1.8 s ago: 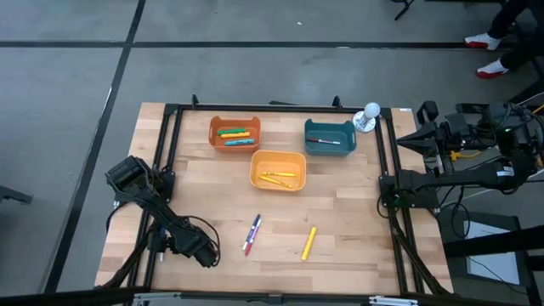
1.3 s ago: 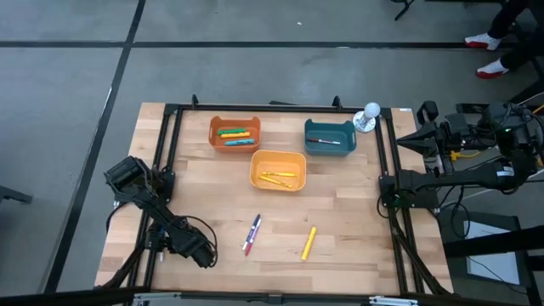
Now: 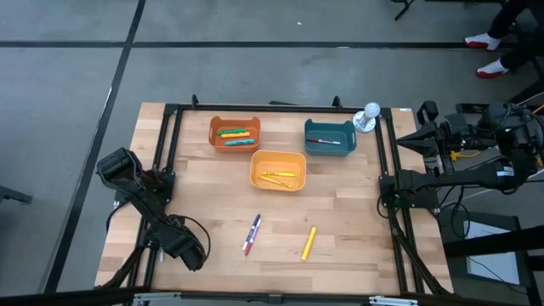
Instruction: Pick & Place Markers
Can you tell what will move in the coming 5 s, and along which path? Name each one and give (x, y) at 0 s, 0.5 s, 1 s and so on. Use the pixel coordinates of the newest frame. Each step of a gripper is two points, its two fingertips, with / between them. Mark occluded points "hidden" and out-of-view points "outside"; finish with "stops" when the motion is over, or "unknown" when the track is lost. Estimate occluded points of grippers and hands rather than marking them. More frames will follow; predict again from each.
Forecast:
robot's left gripper: (159, 245)/(171, 247) (156, 244)/(168, 246) (161, 240)/(173, 242) (162, 236)/(173, 242) (164, 240)/(176, 244) (176, 237)/(177, 238) (166, 241)/(166, 241) (157, 241)/(157, 241) stops

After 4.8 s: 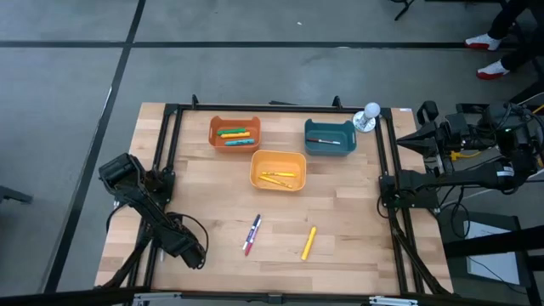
blue-capped white marker: (162, 246) (167, 245) (173, 244) hidden hidden hidden hidden hidden hidden hidden hidden
robot's left gripper: (159, 242)/(159, 242) (163, 242)/(164, 242) (169, 241)/(169, 241) (167, 241)/(167, 241) (177, 242)/(178, 242) (173, 240)/(182, 242) (171, 234)/(183, 237) (174, 235)/(186, 238) (177, 235)/(188, 238) (179, 237)/(187, 239) (182, 238)/(183, 238)

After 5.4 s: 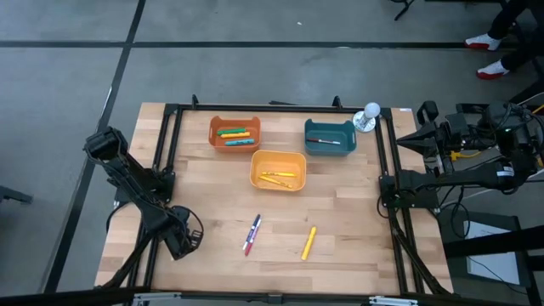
blue-capped white marker: hidden hidden (215, 234) (237, 224) (261, 207) (273, 184) (275, 169) (274, 155) (273, 142) (271, 139) (270, 137)
robot's left gripper: (181, 239)/(182, 239) (192, 239)/(194, 239) (216, 232)/(217, 233) (239, 221)/(240, 222) (265, 205)/(265, 206) (276, 184)/(276, 186) (281, 162)/(281, 163) (278, 143)/(278, 144) (274, 140)/(274, 141) (272, 138)/(271, 139) (272, 134)/(271, 135)
robot's right gripper: (388, 145)/(387, 143) (388, 145)/(387, 143) (388, 145)/(387, 143) (388, 145)/(387, 143) (388, 145)/(387, 143) (388, 145)/(387, 143) (388, 145)/(388, 143) (381, 136)/(380, 134) (342, 126)/(342, 123) (313, 130)/(315, 118) (291, 128)/(293, 116)

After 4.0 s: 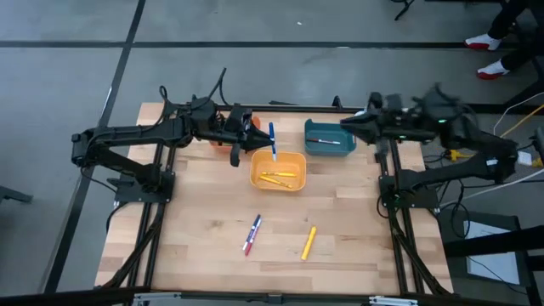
blue-capped white marker: (273, 142) (271, 139) (270, 137) (269, 138) (269, 138) (270, 134) (270, 135) (271, 136) (272, 136) (273, 135) (287, 126)
robot's right gripper: (342, 126)/(342, 123) (313, 130)/(315, 118) (291, 128)/(293, 116) (279, 130)/(281, 117) (270, 131)/(272, 118) (268, 132)/(269, 119) (264, 133)/(265, 120) (264, 130)/(265, 122) (264, 129)/(265, 127) (265, 129)/(265, 127) (281, 118)/(282, 116)

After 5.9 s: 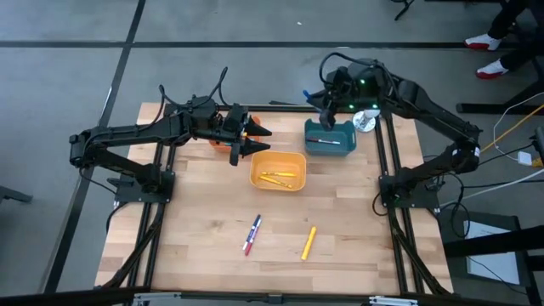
blue-capped white marker: (318, 103) (328, 108) (330, 124) (334, 126) (338, 128) (332, 133) (329, 133) (326, 133) stops
robot's right gripper: (309, 100)/(310, 98) (322, 107)/(323, 105) (321, 118)/(322, 115) (325, 122)/(326, 120) (330, 125)/(331, 123) (323, 128)/(323, 126) (323, 131)/(324, 129) (323, 131)/(323, 128) (323, 132)/(323, 127) (323, 135)/(324, 129) (319, 125)/(319, 125)

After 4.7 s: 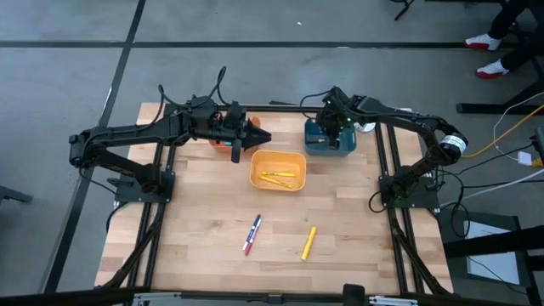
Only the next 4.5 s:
robot's left gripper: (271, 136)/(271, 139) (271, 142)/(271, 142) (267, 147)/(267, 147) (261, 144)/(261, 144) (260, 148)/(260, 148) (260, 152)/(260, 152) (259, 160)/(259, 161) (258, 167)/(258, 167) (257, 172)/(257, 172) (257, 172)/(257, 172)
robot's right gripper: (322, 132)/(322, 129) (317, 122)/(317, 122) (315, 129)/(315, 128) (319, 144)/(319, 144) (321, 185)/(321, 185) (319, 219)/(317, 215) (321, 243)/(314, 232) (321, 246)/(311, 235) (321, 241)/(311, 233) (318, 239)/(307, 233)

